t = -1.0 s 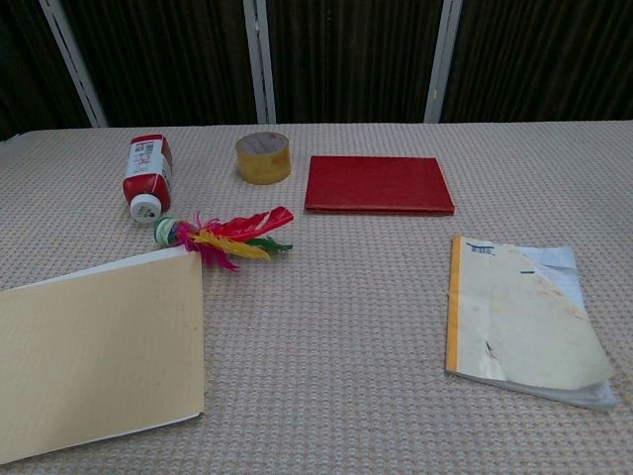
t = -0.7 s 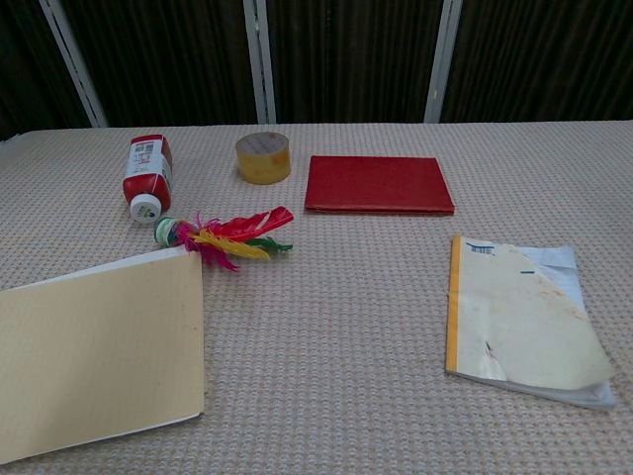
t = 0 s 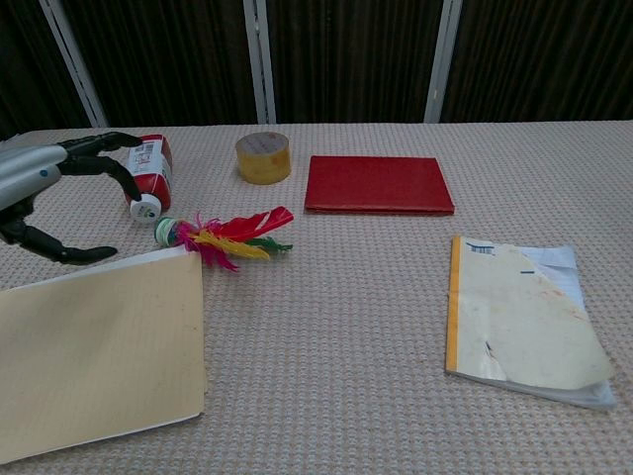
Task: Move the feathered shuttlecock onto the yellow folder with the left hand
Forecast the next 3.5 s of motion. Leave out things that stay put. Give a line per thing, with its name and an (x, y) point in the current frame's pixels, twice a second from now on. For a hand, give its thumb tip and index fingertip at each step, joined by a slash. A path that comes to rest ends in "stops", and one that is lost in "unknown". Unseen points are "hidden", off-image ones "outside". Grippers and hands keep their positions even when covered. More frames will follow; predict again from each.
feathered shuttlecock: (224, 236) (224, 236) (224, 236) (208, 218) (133, 193) (42, 218) (51, 206) (50, 206)
left robot hand: (117, 250)/(139, 199) (202, 264)/(223, 220) (256, 267)/(269, 244) (233, 230)/(234, 212) (110, 190)/(105, 183) outside outside outside

